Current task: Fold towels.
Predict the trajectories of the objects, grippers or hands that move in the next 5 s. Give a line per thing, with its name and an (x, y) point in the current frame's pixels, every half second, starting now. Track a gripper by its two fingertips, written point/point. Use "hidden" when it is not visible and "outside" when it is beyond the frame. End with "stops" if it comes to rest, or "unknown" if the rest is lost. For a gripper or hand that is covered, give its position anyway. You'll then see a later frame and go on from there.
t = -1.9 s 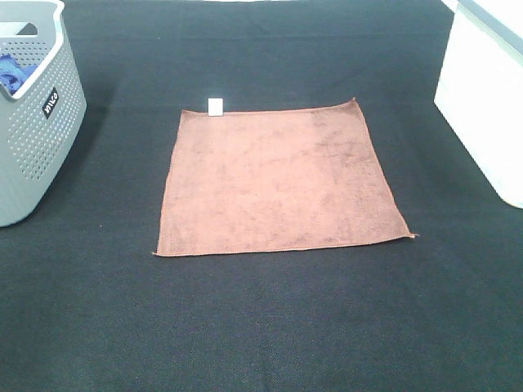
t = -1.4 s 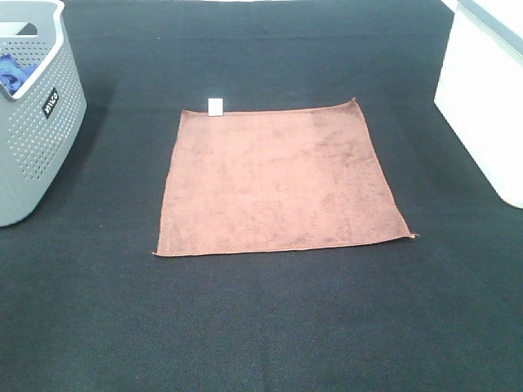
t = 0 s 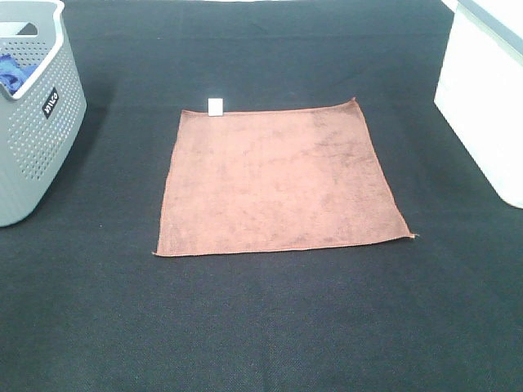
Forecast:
left gripper: outside outside outside outside outside (34, 198)/(3, 215) (89, 206)/(48, 224) (152, 206)/(115, 227) (176, 218)/(138, 239) (207, 216)/(170, 236) (212, 225)/(190, 236)
right gripper: outside outside outside outside outside (487, 203)/(521, 211) (455, 200)/(504, 208) (409, 190)/(460, 202) (381, 200)/(426, 212) (358, 208)/(397, 215) (361, 219)/(383, 220)

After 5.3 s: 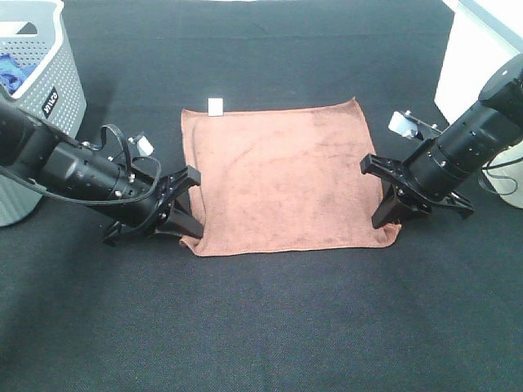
orange towel: (284, 181) (274, 191) (267, 228) (260, 201) (260, 195) (260, 188) (261, 183) (261, 183) (261, 183) (248, 179) (204, 166)
left gripper: (202, 234)/(196, 238) (169, 246)/(161, 251) (137, 290)/(129, 295) (141, 217)/(134, 224) (156, 197)/(142, 203) (171, 176)/(149, 181) (183, 160)/(151, 166) (176, 174)/(131, 186) (179, 181)/(149, 191) (163, 167)/(156, 169) (117, 121)/(110, 122)
right gripper: (374, 226)/(382, 225) (387, 235)/(394, 236) (399, 272)/(407, 273) (389, 206)/(397, 209) (372, 189)/(389, 196) (356, 173)/(381, 183) (346, 160)/(379, 174) (368, 170)/(408, 181) stops

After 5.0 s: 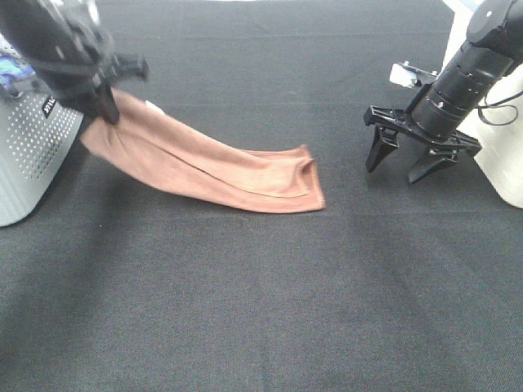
orange towel: (204, 166) (235, 169) (256, 176) (263, 177) stops
left gripper: (117, 121)/(110, 122) (213, 107)/(206, 110) (298, 127)/(280, 135) (326, 117)/(292, 133) (291, 90)/(259, 103) (230, 78)/(199, 86) (215, 70)/(182, 75) (202, 62)/(167, 65) outside outside outside
right gripper: (369, 171)/(409, 182) (369, 172)/(409, 182) (368, 172)/(409, 183) (358, 161)/(397, 175) (314, 134)/(347, 155) (251, 126)/(277, 150) (287, 134)/(318, 154) (324, 138)/(360, 154) (381, 83)/(431, 94) (411, 54)/(469, 63) outside

